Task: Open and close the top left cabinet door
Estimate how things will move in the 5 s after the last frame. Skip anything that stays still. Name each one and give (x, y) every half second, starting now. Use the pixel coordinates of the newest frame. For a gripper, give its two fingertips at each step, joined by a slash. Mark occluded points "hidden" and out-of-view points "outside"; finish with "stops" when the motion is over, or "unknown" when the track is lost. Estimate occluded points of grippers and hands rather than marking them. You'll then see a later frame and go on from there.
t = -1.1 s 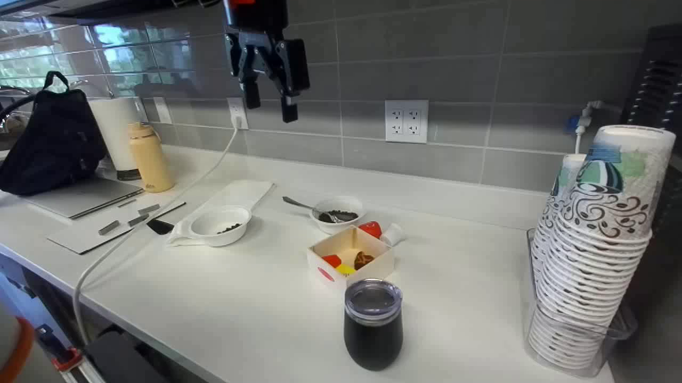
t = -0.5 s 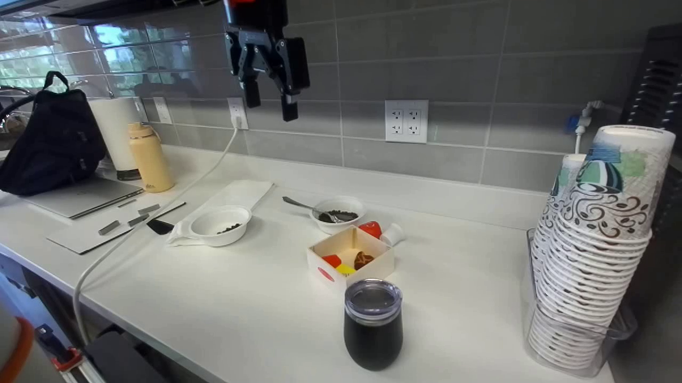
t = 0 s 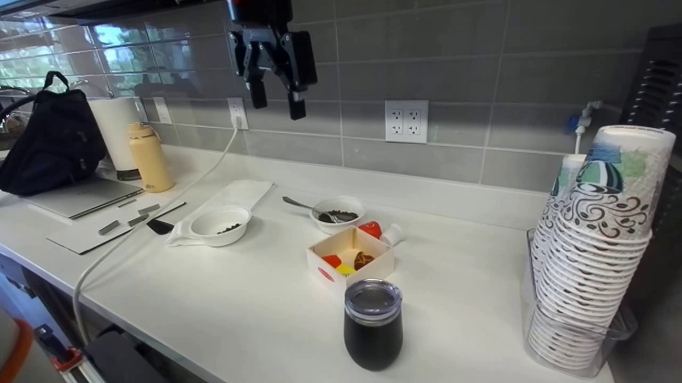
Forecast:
gripper: (299, 119)/(263, 109) (318, 46)/(277, 54) outside outside outside outside outside outside outside outside outside

